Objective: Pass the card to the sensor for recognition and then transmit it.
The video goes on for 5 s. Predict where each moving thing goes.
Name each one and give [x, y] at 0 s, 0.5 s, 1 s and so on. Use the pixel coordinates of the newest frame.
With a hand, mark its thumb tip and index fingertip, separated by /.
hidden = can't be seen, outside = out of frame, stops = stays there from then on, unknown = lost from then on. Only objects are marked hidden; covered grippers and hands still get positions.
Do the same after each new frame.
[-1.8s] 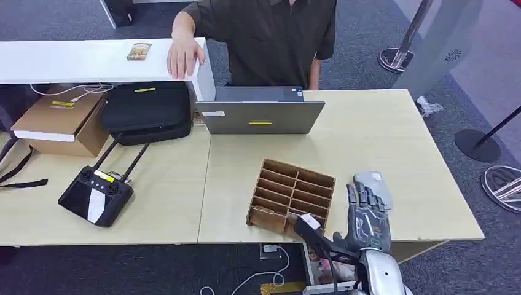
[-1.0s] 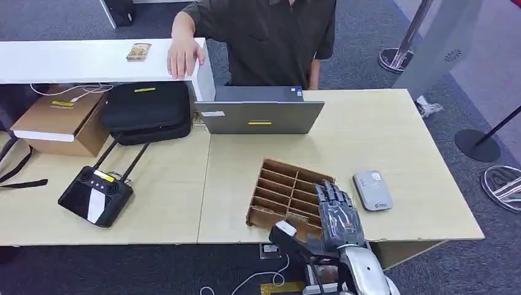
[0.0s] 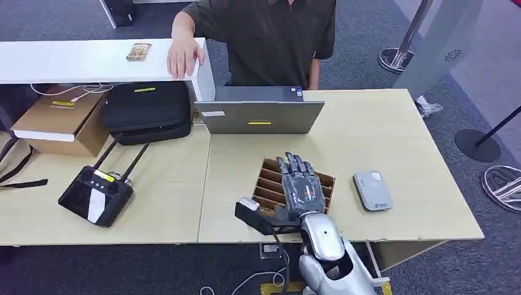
beige printed card: hidden [298, 218] [298, 218] [298, 218] [298, 218] [297, 214] [300, 209] stops
robot hand: [264, 209]/[278, 157] [285, 213]/[302, 160] [296, 233]/[315, 181] [304, 244]/[318, 205] [300, 245]/[308, 204] [290, 236]/[295, 194] [285, 218]/[302, 175] [281, 208]/[307, 171] [280, 208]/[306, 172] [281, 214]/[302, 172] [280, 220]/[296, 174]

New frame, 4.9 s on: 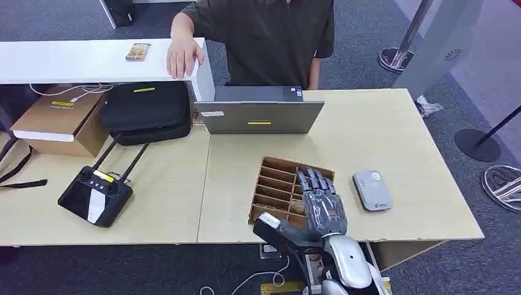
wooden compartment organizer: [291, 196] [291, 196] [291, 196] [291, 196] [291, 196] [291, 196] [291, 196] [294, 203] [296, 207] stops
gold printed card: [264, 207] [264, 207] [264, 207] [264, 207] [264, 207] [264, 207] [264, 207] [266, 212] [267, 213] [280, 189] [317, 165]
beige printed card: [301, 207] [301, 207] [301, 207] [301, 207] [301, 207] [301, 207] [301, 207] [305, 212] [307, 216] hidden hidden
robot hand: [282, 218]/[299, 173] [272, 228]/[283, 180] [263, 238]/[267, 188] [253, 237]/[252, 187] [249, 230]/[247, 181] [255, 231]/[253, 183] [264, 231]/[259, 189] [267, 223]/[263, 200] [265, 216]/[265, 205] [278, 190]/[279, 181] [318, 165]/[321, 158]
human hand: [201, 64]/[189, 75] [201, 64]/[189, 75] [201, 64]/[189, 75] [201, 64]/[189, 75] [201, 64]/[189, 75] [201, 64]/[189, 75] [201, 64]/[189, 75] [201, 64]/[189, 75] [201, 64]/[189, 75] [203, 62]/[191, 73] [243, 60]/[236, 69]

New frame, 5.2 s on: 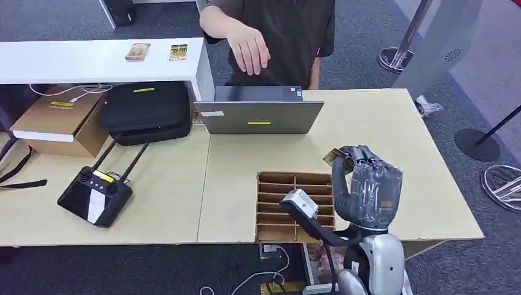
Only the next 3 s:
gold printed card: [335, 159] [312, 97] [304, 51] hidden hidden hidden [179, 51]
robot hand: [339, 159]/[343, 152] [314, 95]/[320, 88] [302, 58]/[310, 46] [308, 71]/[320, 43] [340, 102]/[370, 88] [389, 145]/[449, 164] [428, 179]/[511, 226]
human hand: [269, 59]/[265, 68] [298, 78]/[292, 87] [292, 52]/[297, 57] [254, 18]/[253, 17] [248, 23]/[243, 24] [262, 54]/[257, 62] [273, 79]/[268, 93]

